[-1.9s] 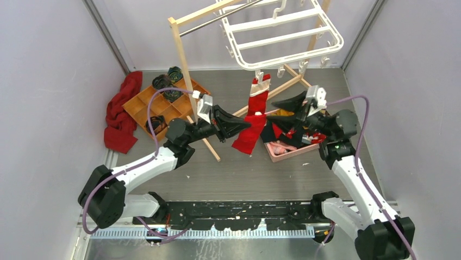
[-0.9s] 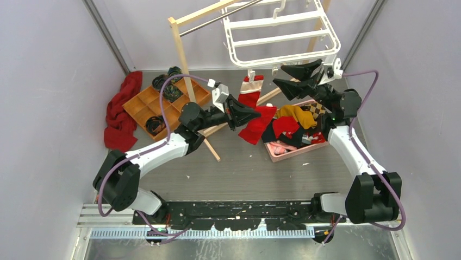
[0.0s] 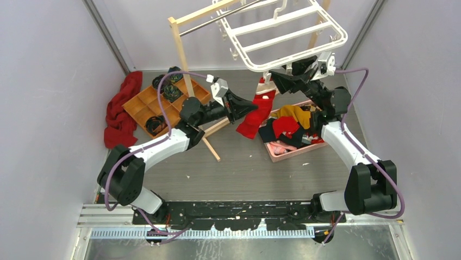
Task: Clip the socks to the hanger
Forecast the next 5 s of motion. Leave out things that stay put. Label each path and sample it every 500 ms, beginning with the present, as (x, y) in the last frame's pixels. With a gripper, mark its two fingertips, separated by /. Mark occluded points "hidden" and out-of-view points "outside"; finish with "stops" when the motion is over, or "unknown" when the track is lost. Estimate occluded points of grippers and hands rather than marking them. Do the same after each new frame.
plain red sock: (254, 119) (252, 107) (253, 108) (252, 108) (252, 107) (251, 106) (250, 105) (249, 104) (247, 103) (249, 107) (255, 103)
red sock with beige cuff: (264, 100) (261, 94) (264, 93) (263, 93) (262, 93) (261, 93) (260, 91) (259, 90) (259, 89) (250, 88) (248, 91)
robot's left gripper: (257, 104)/(257, 105) (255, 93)/(255, 94) (254, 93)/(254, 93) (254, 93)/(254, 93) (254, 92)/(254, 93) (251, 89)/(252, 90) (250, 88)/(250, 88) (248, 87)/(249, 88) (248, 87)/(249, 88) (252, 92)/(252, 92) (260, 88)/(260, 88)
robot's right gripper: (269, 71)/(278, 59) (273, 69)/(283, 57) (276, 67)/(285, 55) (271, 70)/(280, 57) (269, 70)/(279, 55) (270, 68)/(279, 55) (272, 66)/(279, 54) stops

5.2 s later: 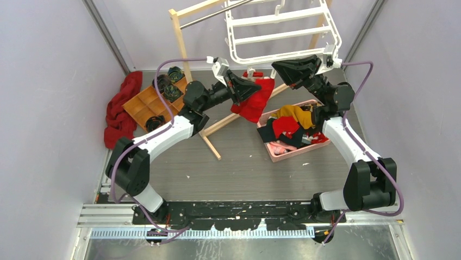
white plastic clip hanger: (279, 21) (277, 22) (277, 22) (274, 23) (272, 23) (269, 22) (264, 20) (262, 21) (267, 35) stops
plain red sock: (257, 101) (261, 100) (261, 99) (262, 96) (262, 95) (262, 94) (256, 91) (243, 87) (252, 106) (237, 99) (242, 106)
red sock with beige cuff: (246, 92) (249, 95) (250, 94) (249, 92) (249, 91) (247, 92) (242, 90) (232, 90) (231, 108) (215, 98) (227, 101)
wooden rack with metal rail: (245, 63) (245, 62) (245, 62) (244, 62) (243, 62) (242, 61) (240, 59) (239, 61) (241, 72) stops
robot's left gripper: (261, 85)/(261, 86) (264, 84)/(265, 84) (266, 83)/(267, 84) (266, 81)/(266, 81) (266, 79)/(266, 79) (265, 78)/(265, 79) (257, 74)/(257, 75) (241, 72)/(248, 78) (220, 90)/(232, 97) (214, 108)/(227, 116) (202, 130)/(215, 136)
robot's right gripper: (273, 63)/(274, 60) (271, 64)/(273, 61) (270, 64)/(272, 62) (270, 65)/(272, 62) (270, 65)/(271, 63) (267, 70)/(271, 61) (273, 83)/(281, 63) (285, 111)/(293, 90) (288, 129)/(300, 117) (289, 137)/(303, 127) (298, 129)/(309, 126)

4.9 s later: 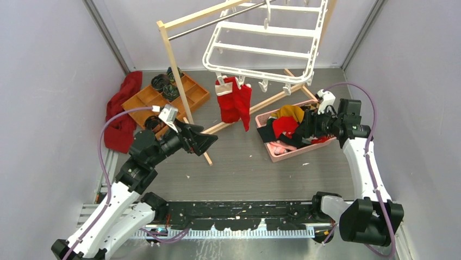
plain red sock: (242, 106) (245, 106) (247, 106) (254, 104) (265, 100) (265, 99) (266, 98) (258, 105) (252, 101) (244, 105) (243, 103)
red sock with beige cuff: (227, 101) (227, 103) (226, 106) (233, 107) (244, 108) (245, 108) (247, 108) (237, 110) (232, 104) (223, 105) (221, 104)
red sock with white pattern: (285, 127) (285, 127) (284, 127) (287, 126) (291, 124) (288, 129) (283, 133) (275, 136) (261, 145) (239, 165) (243, 156)
robot's left gripper: (204, 127)/(217, 135) (191, 135)/(204, 137) (192, 136)/(205, 135) (200, 136)/(212, 136) (212, 132)/(220, 142) (236, 142)/(241, 160) (265, 153)/(275, 175) (273, 143)/(281, 153) (266, 154)/(267, 155) (248, 162)/(249, 163) (247, 151)/(247, 151)
robot's right gripper: (296, 131)/(308, 127) (290, 130)/(297, 128) (279, 131)/(287, 129) (289, 126)/(289, 125) (297, 119)/(297, 119) (296, 124)/(296, 123) (289, 130)/(290, 129) (283, 127)/(283, 126) (280, 134)/(285, 129) (277, 168)/(281, 142) (267, 177)/(265, 152)

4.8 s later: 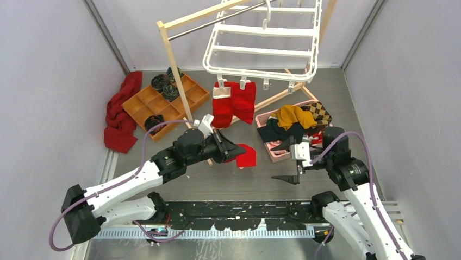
plain red sock: (243, 102) (241, 104) (248, 104) (252, 105) (260, 107) (263, 104) (262, 107) (255, 106) (252, 105) stops
red sock with beige cuff: (222, 105) (220, 103) (227, 107) (231, 109) (238, 113) (242, 112) (241, 112) (234, 110) (231, 109) stops
red sock with white pattern: (242, 155) (245, 158) (244, 159) (246, 160) (251, 167) (251, 168) (251, 165) (252, 163) (252, 157) (255, 149) (257, 137)
robot's left gripper: (245, 151)/(245, 151) (247, 151)/(248, 150) (250, 148)/(250, 147) (242, 157)/(244, 145) (224, 156)/(230, 159) (244, 149)/(249, 169) (252, 147)/(256, 162) (257, 154)/(257, 154) (251, 148)/(251, 148) (254, 138)/(255, 139) (255, 125)/(255, 125)
robot's right gripper: (272, 176)/(270, 150) (256, 174)/(255, 151) (254, 154)/(254, 150) (257, 155)/(257, 154) (262, 162)/(262, 161) (261, 162)/(261, 162) (260, 160)/(260, 160) (261, 161)/(261, 154) (268, 147)/(279, 125) (271, 117)/(286, 97) (267, 102)/(282, 82)

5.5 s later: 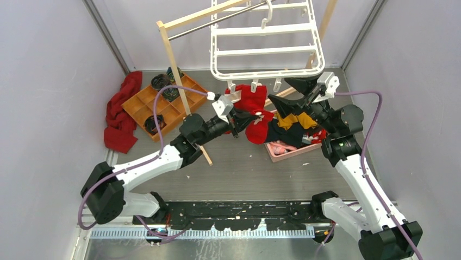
plain red sock: (252, 102) (252, 100) (251, 97) (251, 96) (251, 94) (256, 94) (263, 93) (265, 100) (263, 106) (252, 104) (243, 104)
red sock with beige cuff: (233, 108) (232, 109) (232, 108) (228, 106) (225, 105) (229, 104) (232, 103) (240, 103) (246, 103) (234, 103) (222, 102)
red sock with white pattern: (259, 126) (258, 120) (256, 116) (253, 113) (250, 110) (250, 110) (250, 110) (250, 110) (249, 109) (233, 118) (219, 128)
robot's left gripper: (257, 113)/(257, 114) (256, 104)/(256, 104) (252, 100)/(252, 101) (245, 95)/(245, 95) (244, 94)/(245, 94) (244, 93)/(244, 94) (244, 93)/(244, 94) (245, 91)/(246, 92) (246, 92)/(246, 92) (234, 98)/(234, 99) (214, 115)/(214, 115)
robot's right gripper: (270, 94)/(285, 78) (271, 87)/(287, 74) (270, 85)/(284, 72) (270, 87)/(283, 74) (267, 88)/(280, 72) (269, 84)/(284, 68) (273, 80)/(287, 64) (282, 78)/(296, 62) (289, 91)/(304, 73) (290, 110)/(303, 90) (294, 101)/(306, 82)

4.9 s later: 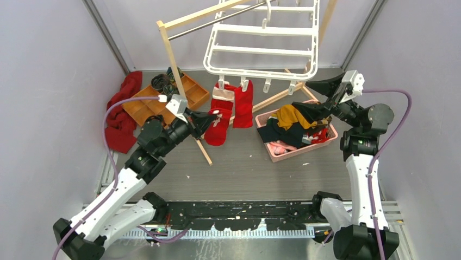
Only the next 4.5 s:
plain red sock: (243, 104) (236, 101) (236, 97) (235, 93) (237, 91) (238, 89) stops
red sock with white pattern: (217, 127) (232, 136) (239, 123) (246, 109) (247, 106) (248, 103) (249, 101) (249, 99) stops
robot's left gripper: (215, 113)/(216, 114) (230, 121)/(230, 121) (246, 108)/(246, 109) (246, 96)/(246, 96) (245, 93)/(245, 93) (245, 88)/(245, 88) (244, 85)/(244, 85) stops
robot's right gripper: (294, 102)/(306, 83) (290, 101)/(301, 82) (285, 122)/(295, 102) (257, 120)/(266, 101) (254, 97)/(267, 82) (256, 91)/(272, 76) (264, 87)/(280, 72) (269, 85)/(283, 70) (266, 86)/(278, 70) (265, 85)/(280, 68)

